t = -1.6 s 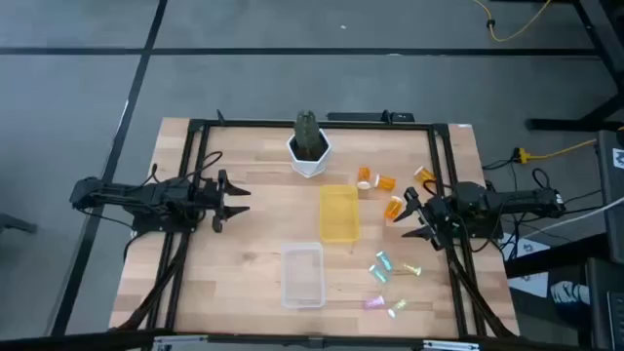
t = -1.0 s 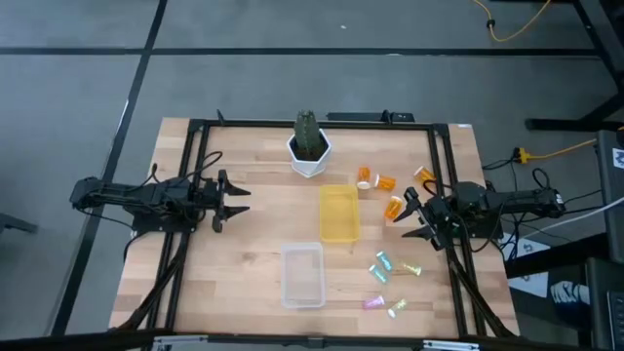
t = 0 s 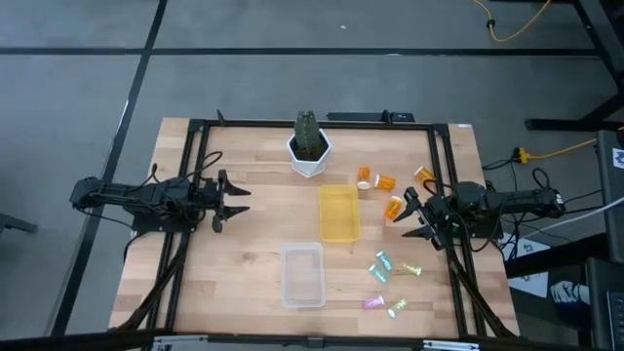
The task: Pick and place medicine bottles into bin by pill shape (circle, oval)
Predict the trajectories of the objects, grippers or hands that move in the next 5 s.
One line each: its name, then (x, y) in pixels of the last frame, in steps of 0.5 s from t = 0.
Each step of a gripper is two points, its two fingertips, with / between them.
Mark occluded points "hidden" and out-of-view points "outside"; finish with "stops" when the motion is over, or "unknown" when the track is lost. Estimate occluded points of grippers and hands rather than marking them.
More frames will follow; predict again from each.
robot's left gripper: (251, 195)/(251, 208) (251, 194)/(251, 208) (251, 194)/(251, 208) (251, 192)/(251, 205) (244, 176)/(244, 189) (238, 166)/(239, 178) (259, 165)/(263, 178) (305, 173)/(306, 187) (323, 171)/(324, 186) (324, 168)/(325, 183) (326, 175)/(327, 189)
robot's right gripper: (402, 235)/(394, 222) (411, 212)/(405, 196) (406, 198)/(404, 182) (406, 196)/(404, 181) (405, 183)/(404, 171) (405, 181)/(404, 170) (406, 171)/(407, 162) (400, 176)/(401, 167) (394, 182)/(397, 173) stops

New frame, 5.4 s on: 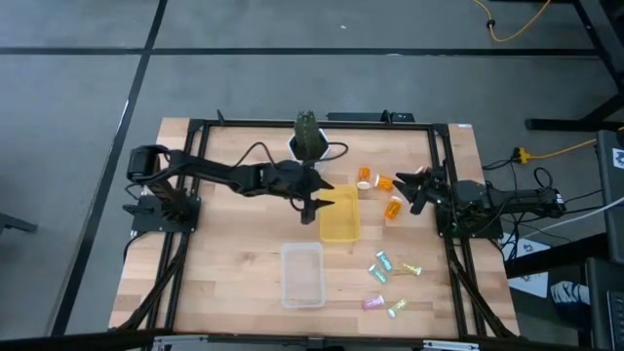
robot's left gripper: (333, 189)/(334, 202) (309, 196)/(312, 208) (312, 194)/(314, 206) (314, 193)/(317, 205) stops
robot's right gripper: (393, 182)/(396, 175) (392, 185)/(395, 178) (392, 175)/(397, 168) (396, 170)/(406, 164) (401, 157)/(413, 153) (399, 164)/(410, 158) (392, 177)/(399, 168) (388, 184)/(392, 174) (388, 186)/(392, 177) (386, 186)/(389, 176) (386, 191)/(388, 181)

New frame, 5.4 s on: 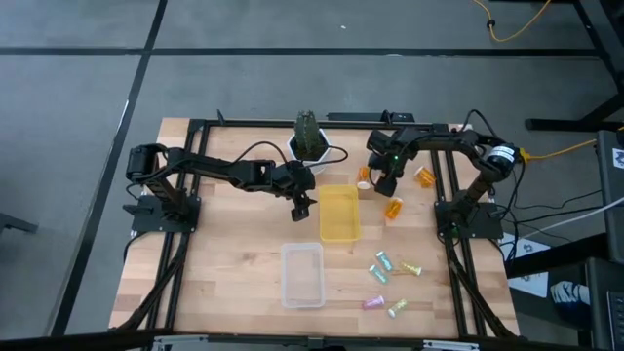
orange pill bottle with white cap: hidden hidden hidden (374, 210) (355, 222) (346, 221) (341, 235) (322, 248) (310, 257) (308, 258) (306, 261)
robot's right gripper: (386, 189)/(390, 182) (393, 192)/(397, 185) (391, 201)/(394, 193) (374, 228)/(373, 218) (351, 232)/(349, 222) (343, 231)/(342, 220) (337, 249)/(332, 238) (317, 266)/(311, 256) (312, 267)/(303, 254) stops

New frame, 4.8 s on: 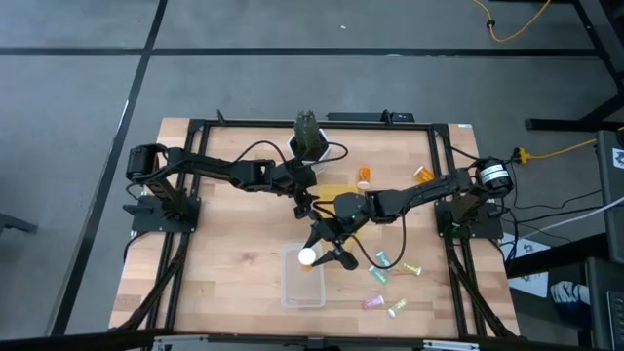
robot's right gripper: (312, 266)/(303, 253) (311, 267)/(300, 249) (314, 262)/(304, 245) (365, 234)/(361, 214) (380, 189)/(394, 178) (379, 171)/(394, 164) (396, 181)/(413, 176) (389, 201)/(405, 200) (388, 196)/(405, 193) (388, 206)/(406, 205) (391, 218)/(409, 219)

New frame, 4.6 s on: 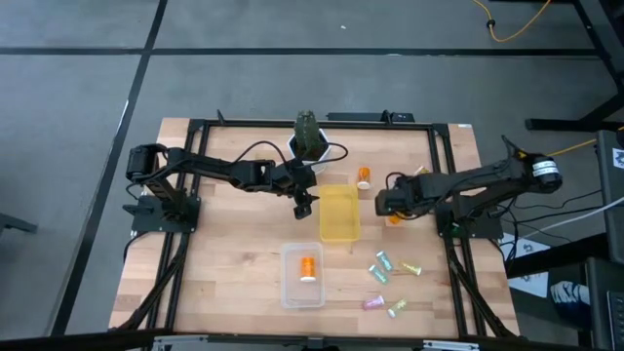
orange pill bottle with white cap: (308, 269) (308, 269) (308, 269) (308, 269) (308, 269) (308, 269) (308, 269) (308, 269) (305, 269) (295, 270) (295, 270)
orange pill bottle with white cap: (398, 213) hidden (398, 211) (396, 210) (394, 210) hidden hidden hidden (312, 254) (312, 273) (312, 274)
robot's right gripper: (390, 212)/(408, 212) (391, 218)/(409, 218) (390, 210)/(407, 207) (382, 211)/(397, 203) (384, 210)/(394, 205) (369, 188)/(376, 180) (324, 245)/(318, 234) (309, 262)/(302, 252) (311, 263)/(300, 247) (311, 263)/(299, 246) (317, 260)/(306, 243)

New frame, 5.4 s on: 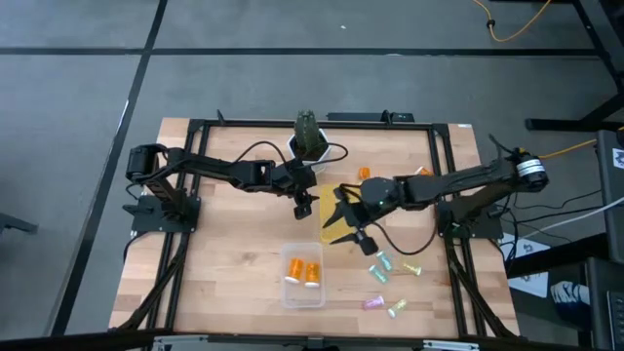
orange pill bottle with white cap: (424, 176) (424, 176) hidden (424, 176) (424, 176) (422, 175) (418, 172) (413, 170) (407, 168) (407, 168) hidden
robot's right gripper: (332, 242)/(324, 227) (359, 191)/(363, 176) (400, 159)/(413, 153) (419, 154)/(433, 152) (420, 161)/(433, 156) (418, 172)/(428, 164) (428, 185)/(438, 178) (407, 177)/(416, 171) (402, 177)/(412, 171) (402, 176)/(409, 171) (394, 166)/(400, 162)

